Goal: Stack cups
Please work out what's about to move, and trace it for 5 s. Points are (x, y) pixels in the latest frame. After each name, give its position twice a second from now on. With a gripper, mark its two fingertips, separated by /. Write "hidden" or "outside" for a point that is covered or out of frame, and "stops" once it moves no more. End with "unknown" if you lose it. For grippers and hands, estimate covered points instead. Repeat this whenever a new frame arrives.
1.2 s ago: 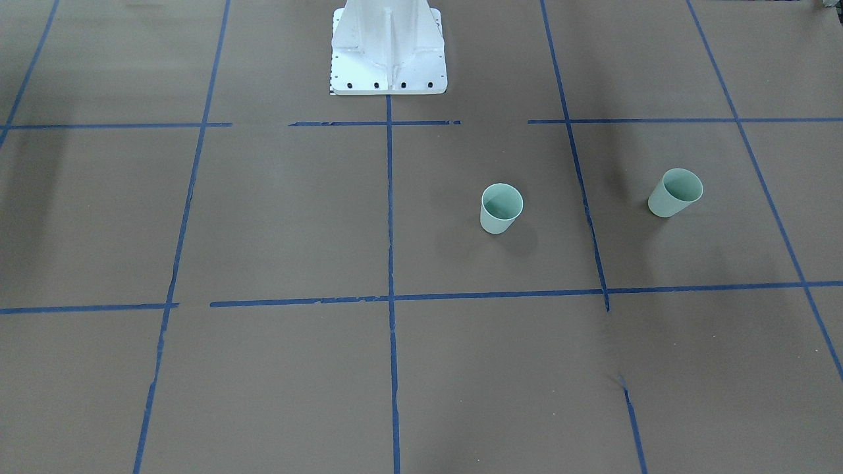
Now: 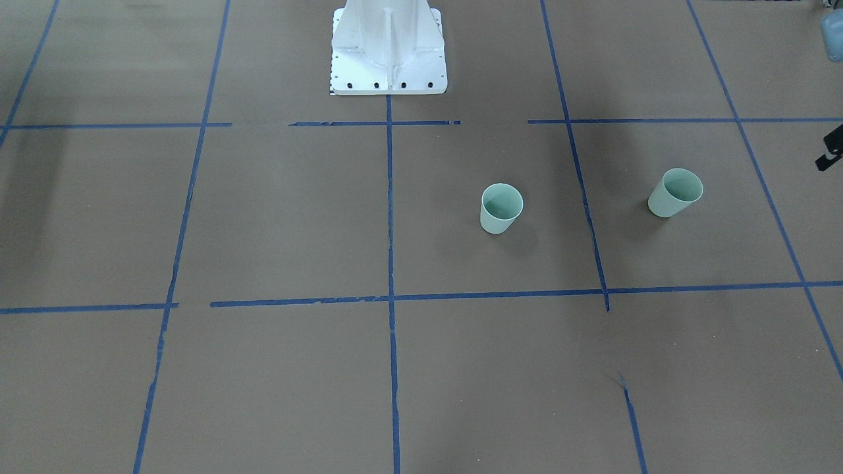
mint green cup: (674, 192) (674, 192) (674, 192) (672, 190) (670, 188) (661, 186) (598, 186) (535, 186) (514, 192) (509, 196) (504, 201)
black robot gripper: (819, 169)/(842, 171) (729, 189)/(773, 191) (699, 196)/(743, 197) (692, 194)/(725, 194) (689, 189)/(707, 189) (679, 184)/(684, 184) (615, 182)/(620, 182) (551, 181)/(556, 181) (529, 185)/(537, 184) (523, 187)/(540, 182) (516, 189)/(543, 180)

